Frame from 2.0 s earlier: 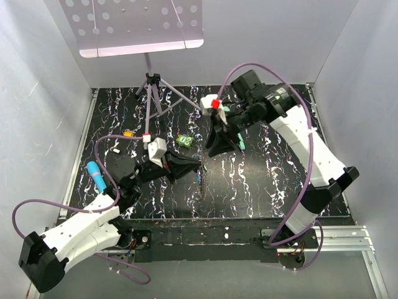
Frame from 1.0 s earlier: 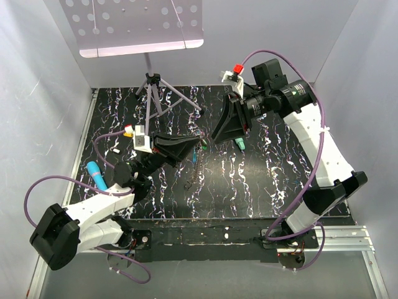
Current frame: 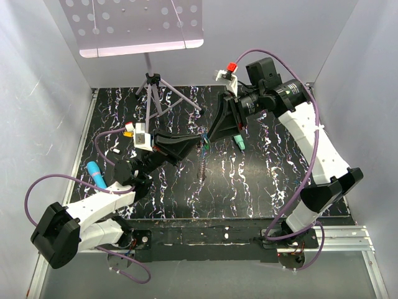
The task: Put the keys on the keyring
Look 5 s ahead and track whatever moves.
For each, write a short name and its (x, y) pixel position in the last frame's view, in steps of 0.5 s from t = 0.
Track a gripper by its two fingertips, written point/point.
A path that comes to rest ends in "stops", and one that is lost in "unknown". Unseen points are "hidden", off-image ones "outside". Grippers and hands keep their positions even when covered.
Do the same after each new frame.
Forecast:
keyring with chain and blue and green keys: (203, 154) (203, 155) (203, 156) (202, 158) (202, 161) (202, 162) (201, 162) (201, 163) (201, 163) (202, 164) (204, 165)
robot's left gripper: (200, 135)/(200, 136) (202, 135)/(203, 136) (203, 135)/(203, 136) (203, 136)/(203, 136) (203, 136)/(203, 137) (201, 135)/(202, 136) (201, 135)/(202, 136) (201, 136)/(202, 137) (201, 136)/(201, 137) (198, 140)/(199, 145) (195, 138)/(199, 149)
robot's right gripper: (209, 139)/(206, 136) (208, 136)/(207, 133) (205, 134)/(205, 133) (204, 136)/(204, 136) (204, 140)/(203, 138) (202, 142)/(202, 141) (202, 142)/(201, 141) (202, 142)/(202, 140) (202, 140)/(202, 140) (202, 143)/(202, 143) (203, 146)/(203, 146)

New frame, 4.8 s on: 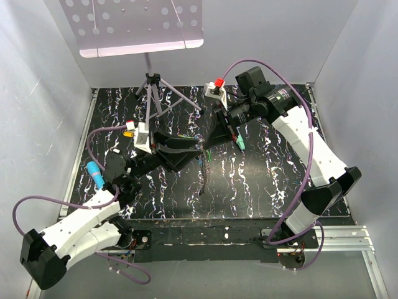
keyring with chain and blue and green keys: (204, 166) (205, 163) (204, 172) (203, 174) (205, 174) (201, 173) (201, 176) (201, 158) (205, 154) (213, 152) (204, 154)
robot's left gripper: (198, 141)/(200, 149) (184, 127)/(192, 140) (194, 144)/(200, 152) (196, 151)/(200, 156) (200, 155)/(202, 157) (202, 157)/(203, 157) (200, 156)/(200, 157) (200, 135)/(200, 136) (208, 131)/(208, 132) stops
robot's right gripper: (203, 146)/(203, 146) (205, 150)/(205, 150) (205, 157)/(205, 157) (203, 158)/(203, 158) (203, 159)/(203, 159) (203, 160)/(203, 160) (207, 156)/(203, 149) (214, 144)/(210, 136) (218, 126)/(217, 122) (219, 129)/(217, 125) (214, 132)/(213, 129)

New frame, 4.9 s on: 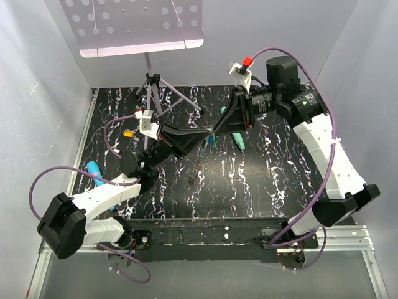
keyring with chain and blue and green keys: (203, 153) (209, 155) (208, 153) (203, 154) (203, 159) (208, 161) (209, 162) (208, 164) (212, 167) (212, 166) (211, 170)
robot's left gripper: (208, 130)/(208, 131) (208, 130)/(208, 131) (208, 130)/(208, 131) (206, 130)/(206, 131) (202, 134)/(202, 135) (209, 142)/(210, 143) (213, 145)/(214, 146) (213, 143)/(213, 144) (213, 145)/(214, 146) stops
robot's right gripper: (214, 132)/(213, 129) (212, 132)/(212, 132) (209, 139)/(209, 139) (210, 139)/(209, 137) (222, 145)/(219, 135) (223, 155)/(220, 145) (216, 152)/(215, 146) (215, 152)/(214, 146) (219, 155)/(216, 146) (216, 153)/(215, 147) (213, 149)/(213, 149)

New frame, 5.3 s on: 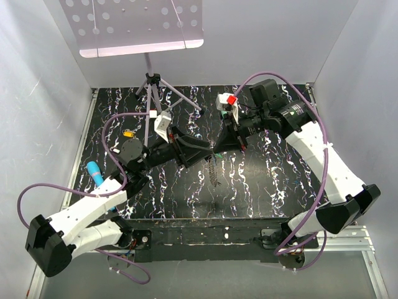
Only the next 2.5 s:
keyring with chain and blue and green keys: (213, 166) (249, 165) (281, 149) (274, 123) (257, 115) (251, 115)
robot's left gripper: (209, 143)/(212, 150) (176, 142)/(192, 156) (155, 158)/(176, 170) (151, 161)/(172, 171) (154, 162)/(175, 171) (155, 158)/(176, 163)
robot's right gripper: (213, 150)/(213, 150) (247, 153)/(247, 153) (290, 134)/(290, 134) (275, 100)/(275, 100) (241, 108)/(248, 104) (263, 113)/(273, 108)

